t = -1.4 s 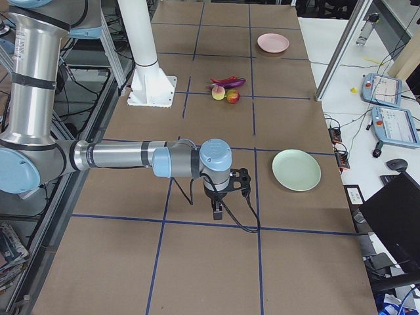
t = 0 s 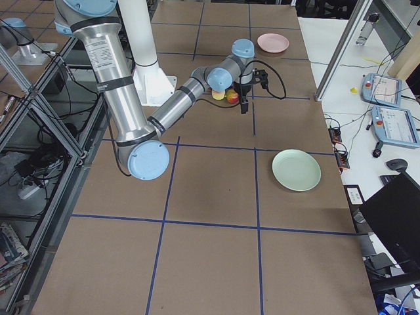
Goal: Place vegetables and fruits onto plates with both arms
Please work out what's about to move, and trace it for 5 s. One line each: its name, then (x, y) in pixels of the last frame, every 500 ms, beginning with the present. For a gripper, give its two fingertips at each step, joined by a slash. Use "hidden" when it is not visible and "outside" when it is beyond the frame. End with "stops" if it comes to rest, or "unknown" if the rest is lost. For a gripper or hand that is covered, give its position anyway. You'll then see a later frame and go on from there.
red-yellow pomegranate: (233, 96) (233, 96) (233, 96) (234, 96) (236, 94) (245, 95) (264, 108) (275, 140) (285, 171) (290, 174) (294, 178)
robot's right gripper: (241, 99)/(244, 114) (237, 83)/(238, 94) (237, 83)/(238, 93) (234, 89)/(235, 98) (233, 91)/(234, 99) (243, 87)/(244, 94) (269, 102)/(273, 111) (285, 140)/(292, 152) (282, 163)/(290, 175) (283, 154)/(290, 169) (274, 114)/(278, 128)

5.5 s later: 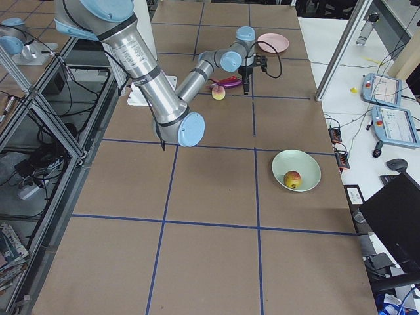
pink-yellow peach: (219, 93) (219, 93) (219, 93) (223, 92) (231, 91) (238, 89) (250, 101) (265, 126) (281, 150) (289, 162) (290, 161)
robot's right gripper: (242, 82)/(243, 93) (219, 80)/(219, 90) (214, 84)/(214, 94) (216, 87)/(216, 96) (220, 87)/(219, 95) (240, 86)/(241, 94) (273, 106)/(277, 114) (291, 137)/(297, 147) (288, 153)/(294, 163) (290, 144)/(297, 158) (288, 141)/(295, 156)

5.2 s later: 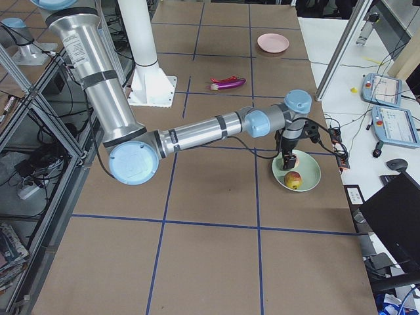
purple eggplant: (228, 84) (228, 84) (228, 84) (228, 84) (228, 84) (228, 84) (227, 85) (233, 79) (241, 71) (251, 62) (262, 53)
robot's left gripper: outside outside/(242, 4) (240, 30)/(238, 35) (236, 54)/(239, 61) (232, 74)/(236, 81) (225, 82)/(228, 89) (224, 82)/(227, 90) (224, 84)/(226, 89) (236, 73)/(237, 76) (262, 43)/(263, 46) (274, 35)/(274, 37)
robot's right gripper: (278, 151)/(285, 168) (238, 182)/(242, 202) (224, 189)/(226, 210) (223, 189)/(225, 211) stops

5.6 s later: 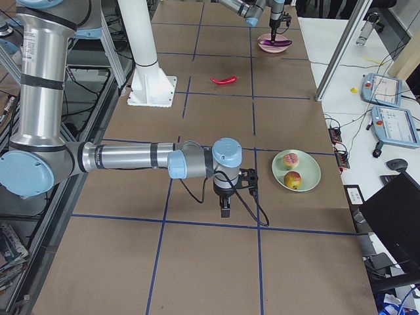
red chili pepper: (224, 81) (224, 81) (224, 81) (224, 81) (224, 80) (224, 80) (235, 69) (255, 49) (269, 36) (271, 38) (274, 40)
robot's left gripper: (271, 40)/(270, 45) (272, 34)/(272, 40) (251, 45)/(253, 52) (229, 66)/(232, 74) (221, 74)/(224, 82) (222, 77)/(224, 83) (228, 76)/(229, 79) (252, 54)/(252, 56) (270, 32)/(270, 34) (273, 32)/(273, 34) (273, 32)/(273, 37)

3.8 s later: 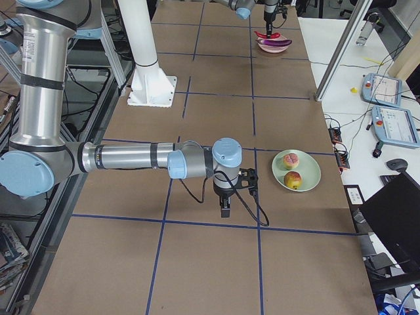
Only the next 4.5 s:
robot's left gripper: (266, 37)/(266, 39) (273, 31)/(273, 33) (273, 32)/(273, 37) (272, 26)/(272, 33) (269, 7)/(268, 13) outside/(243, 3) outside/(228, 1) stops

